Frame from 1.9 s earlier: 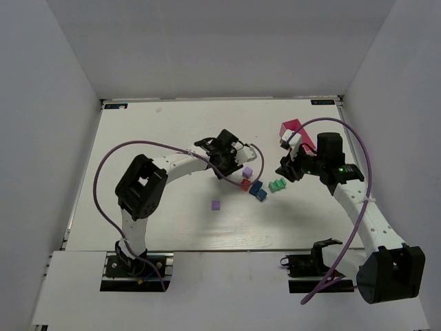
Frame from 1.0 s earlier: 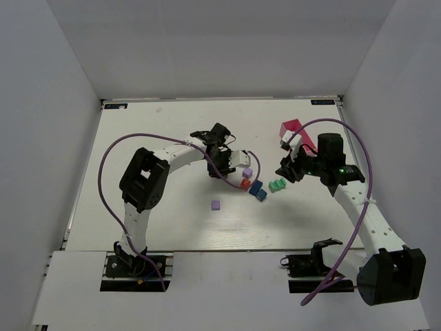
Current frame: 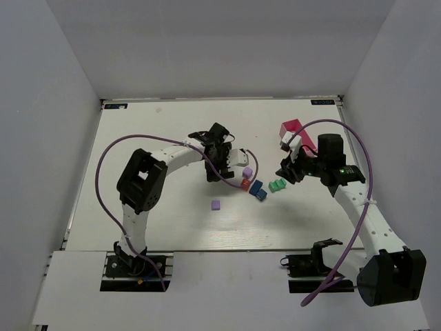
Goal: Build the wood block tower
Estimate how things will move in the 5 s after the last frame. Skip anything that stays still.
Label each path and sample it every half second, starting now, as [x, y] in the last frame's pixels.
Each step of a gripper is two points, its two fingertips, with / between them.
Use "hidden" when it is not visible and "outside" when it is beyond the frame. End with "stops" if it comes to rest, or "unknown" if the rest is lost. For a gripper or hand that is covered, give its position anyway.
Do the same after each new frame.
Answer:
lavender cube: [247, 172] [247, 172] [247, 172] [247, 172] [247, 172] [245, 172] [240, 171] [237, 172] stops
robot's left gripper: [216, 160]/[218, 180] [202, 130]/[215, 142] [188, 161]/[202, 170] [191, 160]/[206, 169] stops
robot's right gripper: [276, 172]/[281, 164] [268, 175]/[271, 170] [244, 167]/[251, 158] [241, 172]/[250, 161] [244, 175]/[250, 166] [244, 176]/[247, 170] [239, 175]/[240, 169] [237, 174]/[236, 168] stops

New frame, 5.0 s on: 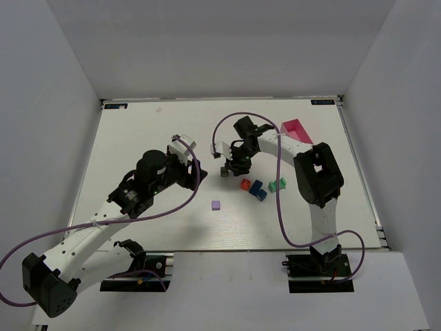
red cube: [245, 184] [245, 184] [245, 184] [245, 184] [245, 184] [245, 184] [245, 182] [240, 171] [235, 167] stops
robot's left gripper: [193, 162]/[207, 172] [193, 163]/[207, 172] [192, 162]/[209, 173] [199, 181]/[207, 184] [194, 181]/[210, 187] [193, 172]/[209, 177] [190, 171]/[205, 176] [192, 173]/[205, 180] stops
robot's right gripper: [235, 175]/[234, 167] [236, 180]/[234, 162] [243, 167]/[246, 148] [248, 171]/[252, 164] [242, 186]/[249, 173] [244, 187]/[248, 178] [245, 188]/[248, 182] [241, 174]/[242, 168] [234, 168]/[234, 161] stops

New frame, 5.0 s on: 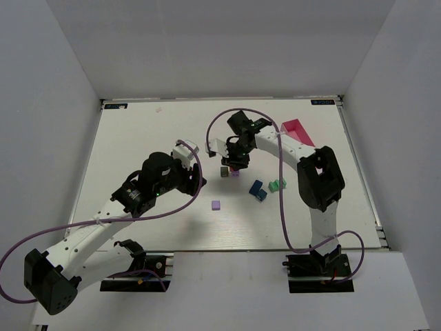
robot's left gripper: [193, 172]/[206, 180] [193, 172]/[206, 180] [193, 172]/[206, 180] [193, 173]/[206, 181] [193, 173]/[206, 181] [193, 173]/[206, 181] [193, 174]/[207, 182] [196, 193]/[210, 196] [204, 200]/[218, 202] [209, 194]/[222, 197] [201, 169]/[221, 181]
robot's right gripper: [234, 170]/[234, 163] [232, 169]/[231, 162] [231, 171]/[230, 165] [231, 171]/[230, 165] [231, 172]/[230, 165] [231, 178]/[230, 160] [240, 169]/[241, 148] [257, 157]/[257, 157] [262, 157]/[262, 157] [261, 169]/[264, 166] [256, 190]/[264, 179]

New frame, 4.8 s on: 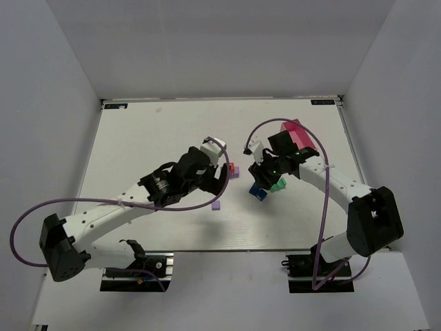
dark blue cube: [262, 195] [262, 195] [262, 195] [262, 195] [262, 195] [255, 172] [243, 161] [235, 159] [231, 161] stops
robot's left gripper: [204, 169]/[225, 181] [201, 172]/[220, 184] [199, 171]/[218, 183] stops
robot's right gripper: [257, 186]/[263, 177] [257, 193]/[265, 182] [258, 196]/[265, 186] [258, 196]/[264, 188] [260, 196]/[264, 191] [254, 174]/[257, 167] [241, 161]/[242, 154] [234, 159]/[234, 152] [231, 164]/[231, 158] stops

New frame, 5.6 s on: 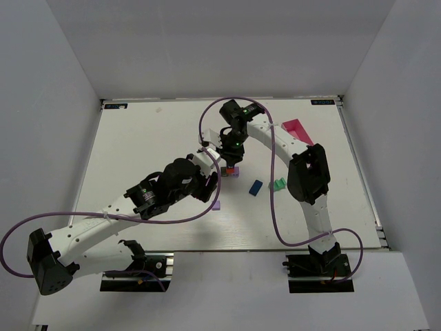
robot's left gripper: [202, 174]/[216, 185] [202, 174]/[216, 185] [202, 173]/[216, 185] [202, 173]/[216, 185] [202, 173]/[216, 185] [202, 173]/[216, 185] [199, 171]/[216, 184] [210, 183]/[214, 185] [205, 179]/[225, 191] [204, 177]/[224, 189] [206, 186]/[223, 193]
robot's right gripper: [230, 165]/[229, 159] [230, 165]/[230, 159] [230, 166]/[229, 159] [229, 166]/[229, 160] [230, 172]/[228, 155] [229, 171]/[227, 153] [237, 162]/[241, 141] [269, 172]/[270, 170] [276, 188]/[276, 173] [280, 190]/[276, 175] [276, 182]/[275, 166]

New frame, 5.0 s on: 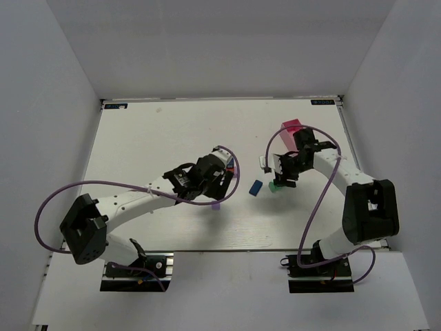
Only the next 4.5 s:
robot's left gripper: [206, 183]/[224, 191] [207, 200]/[223, 203] [211, 201]/[225, 201] [211, 201]/[224, 201] [210, 202]/[223, 201] [209, 204]/[221, 203] [211, 203]/[219, 203] [206, 183]/[214, 185] [235, 148]/[241, 154] [228, 145]/[233, 150]
robot's right gripper: [277, 185]/[275, 170] [273, 157]/[276, 151] [273, 162]/[276, 156] [273, 164]/[276, 157] [273, 164]/[277, 157] [273, 164]/[277, 157] [274, 164]/[278, 157] [275, 165]/[278, 158] stops

